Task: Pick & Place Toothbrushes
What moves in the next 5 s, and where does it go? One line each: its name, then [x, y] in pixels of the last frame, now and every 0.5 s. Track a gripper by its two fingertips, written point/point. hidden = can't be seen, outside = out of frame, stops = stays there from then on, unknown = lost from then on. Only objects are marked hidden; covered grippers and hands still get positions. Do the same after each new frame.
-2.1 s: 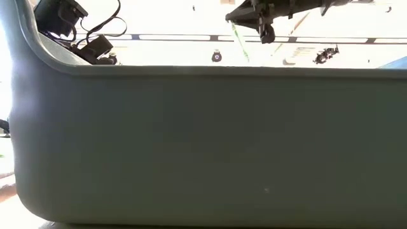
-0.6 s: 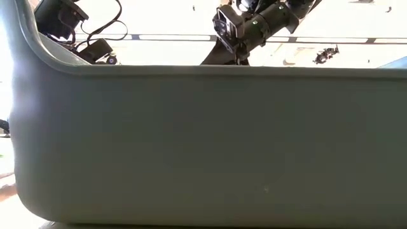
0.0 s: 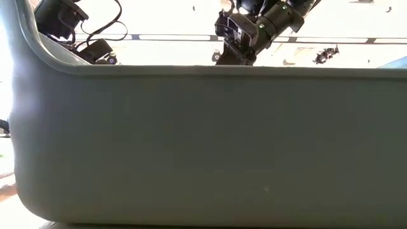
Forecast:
left gripper: [116, 86]/[112, 88] [116, 86]/[112, 88] [114, 88]/[111, 91] [113, 90]/[109, 93] [112, 92]/[108, 95] stops
right gripper: [209, 76]/[212, 77] [210, 82]/[212, 83] [207, 82]/[212, 83] [204, 82]/[212, 83] [201, 81]/[211, 83] [231, 42]/[236, 45] [285, 62]/[288, 62] [319, 76]/[320, 76] [335, 73]/[336, 73] [352, 70]/[353, 70] [378, 86]/[374, 87]

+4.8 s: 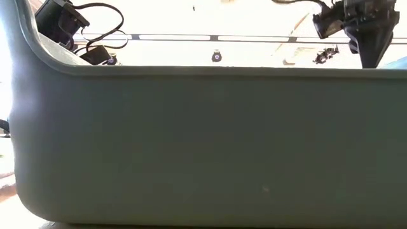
right gripper: [367, 77]/[368, 78] [386, 95]/[379, 95] [390, 105]/[379, 105] [389, 114]/[379, 113] [388, 122]/[378, 121] [385, 124]/[375, 122] [378, 128]/[370, 126] [371, 137]/[367, 135] [363, 128]/[362, 128] [349, 106]/[349, 106] [335, 83]/[336, 83]

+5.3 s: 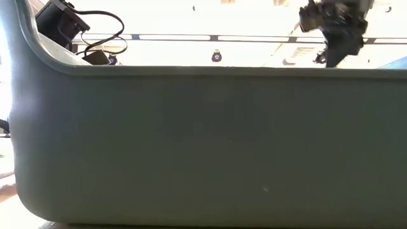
white and green toothbrush: hidden hidden [225, 20] [219, 33] [214, 44] [214, 47] [209, 56] [200, 66] hidden hidden hidden
left gripper: [110, 101]/[106, 104] [110, 101]/[106, 103] [110, 101]/[106, 103] [110, 101]/[106, 103] [111, 96]/[107, 99] [113, 78]/[109, 80] [116, 69]/[112, 71] [117, 69]/[114, 71] [112, 74]/[108, 77] [103, 81]/[99, 83] [100, 83]/[96, 85]
right gripper: [327, 69]/[329, 70] [274, 35]/[276, 36] [221, 0]/[224, 3] [213, 17]/[216, 20] [207, 32]/[210, 35] [207, 35]/[210, 38] [202, 45]/[205, 48] [198, 66]/[201, 68] [200, 80]/[204, 82] [199, 75]/[205, 78] [207, 69]/[216, 72]

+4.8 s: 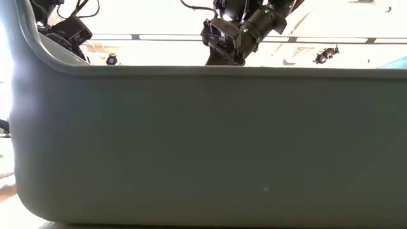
right gripper: [198, 74]/[207, 77] [221, 61]/[230, 64] [273, 80]/[278, 81] [284, 89]/[287, 89] [294, 99]/[296, 97] [292, 113]/[293, 111] [290, 127]/[291, 124] [291, 135]/[292, 132] [293, 137]/[294, 134] [296, 137]/[297, 135] [299, 132]/[300, 132]

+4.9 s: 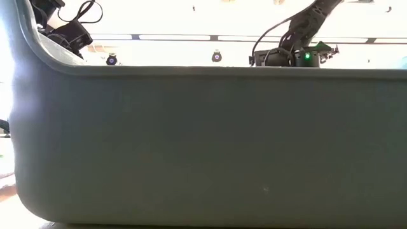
blue and white toothbrush: hidden hidden hidden [294, 78] [287, 73] [278, 66] [272, 63] [267, 61] [258, 60] [246, 60] [242, 53]
right gripper: [298, 136]/[299, 135] [304, 117]/[305, 116] [307, 98]/[308, 98] [302, 83]/[303, 83] [292, 75]/[293, 76] [280, 69]/[282, 69] [274, 67]/[276, 67] [268, 65]/[270, 66] [258, 62]/[260, 63] [245, 62]/[247, 64] [240, 54]/[243, 55]

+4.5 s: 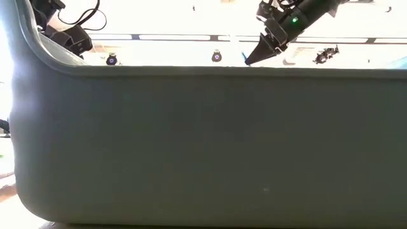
blue and white toothbrush: [246, 60] [242, 53] [238, 45] [234, 37] hidden hidden hidden hidden hidden hidden hidden
right gripper: [245, 62]/[247, 64] [240, 54]/[243, 55] [236, 45]/[238, 47] [231, 36]/[234, 38] [225, 54]/[228, 56] [219, 72]/[221, 74] [212, 91]/[214, 93] [205, 108]/[209, 109] [203, 110]/[211, 112] [210, 92]/[218, 94] [224, 70]/[232, 72]

